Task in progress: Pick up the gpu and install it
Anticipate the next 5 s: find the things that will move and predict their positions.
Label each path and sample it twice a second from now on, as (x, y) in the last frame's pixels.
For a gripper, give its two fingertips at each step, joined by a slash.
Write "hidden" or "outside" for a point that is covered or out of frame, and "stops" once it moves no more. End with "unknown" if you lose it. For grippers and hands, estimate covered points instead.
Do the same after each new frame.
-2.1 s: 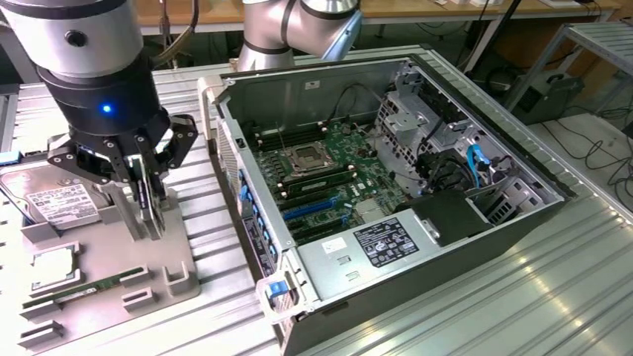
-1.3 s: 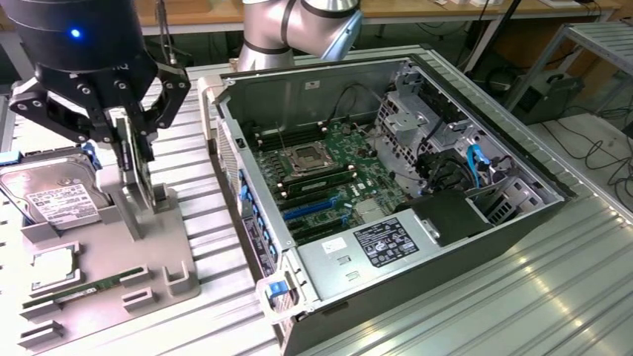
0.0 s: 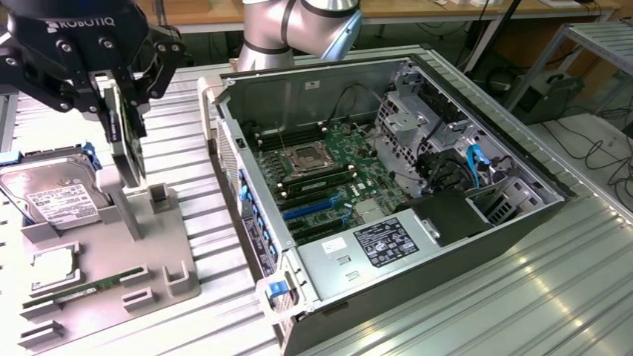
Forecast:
graphics card: (124, 136) (122, 134) (123, 133) (125, 133) (130, 131) (135, 129) (142, 127) (148, 126) (153, 125) (158, 124) (163, 123)
gripper: (139, 136)/(120, 139) (138, 131)/(117, 134) (137, 131)/(117, 134) (140, 130)/(120, 134) (145, 129)/(125, 133) (149, 129)/(129, 132) (154, 128)/(134, 131) (160, 127)/(141, 130) (166, 126)/(146, 129) (171, 125)/(151, 128) (175, 124)/(156, 128)

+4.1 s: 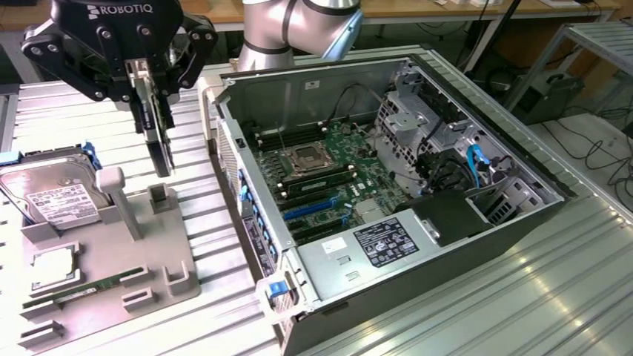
graphics card: (154, 125) (159, 124) (164, 123) (168, 122) (173, 121) (179, 120) (185, 120) (191, 119) (196, 118) (200, 118) (204, 117)
gripper: (167, 126)/(148, 129) (171, 125)/(152, 128) (176, 124)/(157, 128) (179, 124)/(161, 127) (184, 123)/(165, 126) (188, 122)/(170, 126) (194, 121)/(175, 125) (198, 121)/(180, 124) (203, 120)/(185, 123) (206, 120)/(189, 123) (210, 119)/(192, 122)

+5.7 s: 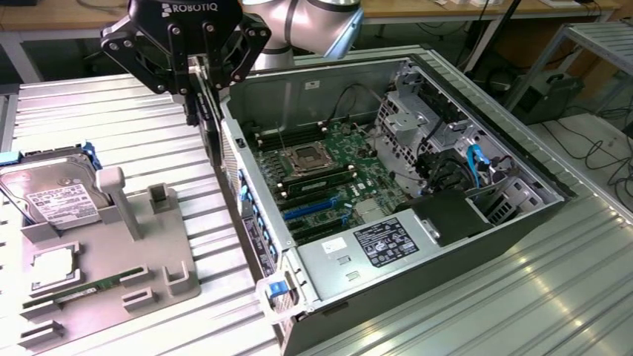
graphics card: (210, 117) (212, 117) (216, 116) (220, 115) (223, 115) (227, 115) (230, 114) (234, 113) (238, 113) (240, 113) (243, 112)
gripper: (214, 118)/(197, 121) (217, 118)/(200, 121) (220, 117)/(203, 120) (224, 117)/(207, 120) (227, 116)/(210, 119) (230, 116)/(213, 119) (233, 115)/(216, 118) (236, 115)/(220, 118) (239, 114)/(223, 117) (242, 114)/(226, 116) (245, 113)/(229, 116)

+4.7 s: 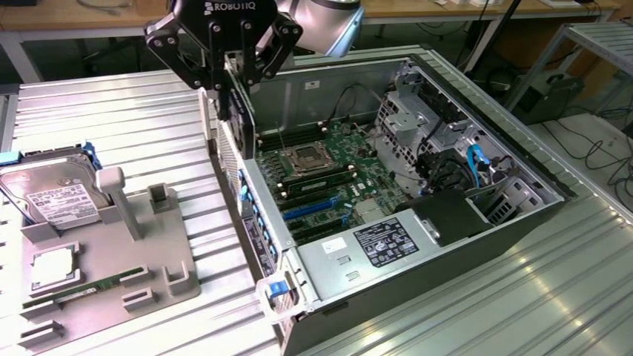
graphics card: (241, 113) (245, 112) (249, 112) (252, 112) (256, 111) (261, 110) (266, 110) (270, 109) (273, 108) (276, 108) (280, 107)
gripper: (243, 113)/(227, 116) (246, 113)/(230, 116) (249, 112)/(233, 115) (252, 112)/(236, 115) (256, 111)/(241, 114) (261, 110)/(245, 113) (265, 110)/(249, 113) (268, 109)/(253, 112) (272, 109)/(257, 111) (276, 108)/(261, 111) (279, 107)/(264, 110)

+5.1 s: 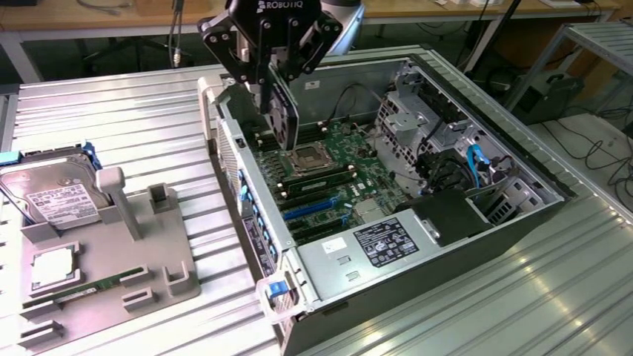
graphics card: (281, 107) (286, 106) (291, 105) (296, 105) (299, 104) (303, 103) (306, 103) (309, 102) (312, 102) (315, 102) (319, 101)
gripper: (280, 107)/(265, 110) (284, 107)/(269, 109) (289, 106)/(274, 108) (292, 105)/(277, 108) (296, 105)/(281, 107) (300, 104)/(285, 107) (303, 103)/(289, 106) (306, 103)/(292, 105) (308, 103)/(294, 105) (310, 102)/(297, 105) (313, 102)/(299, 104)

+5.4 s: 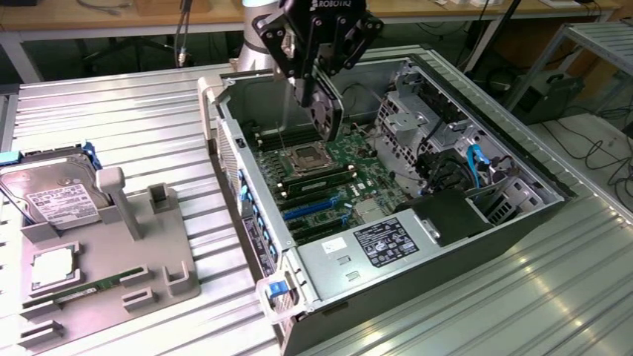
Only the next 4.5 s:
graphics card: (323, 101) (330, 100) (337, 99) (345, 98) (352, 97) (359, 96) (365, 95) (372, 94) (377, 94) (382, 93)
gripper: (317, 101)/(304, 104) (325, 100)/(312, 102) (332, 99)/(319, 101) (339, 98)/(326, 100) (345, 97)/(333, 99) (352, 96)/(339, 98) (357, 95)/(345, 97) (363, 94)/(351, 96) (371, 93)/(360, 95) (377, 92)/(365, 94)

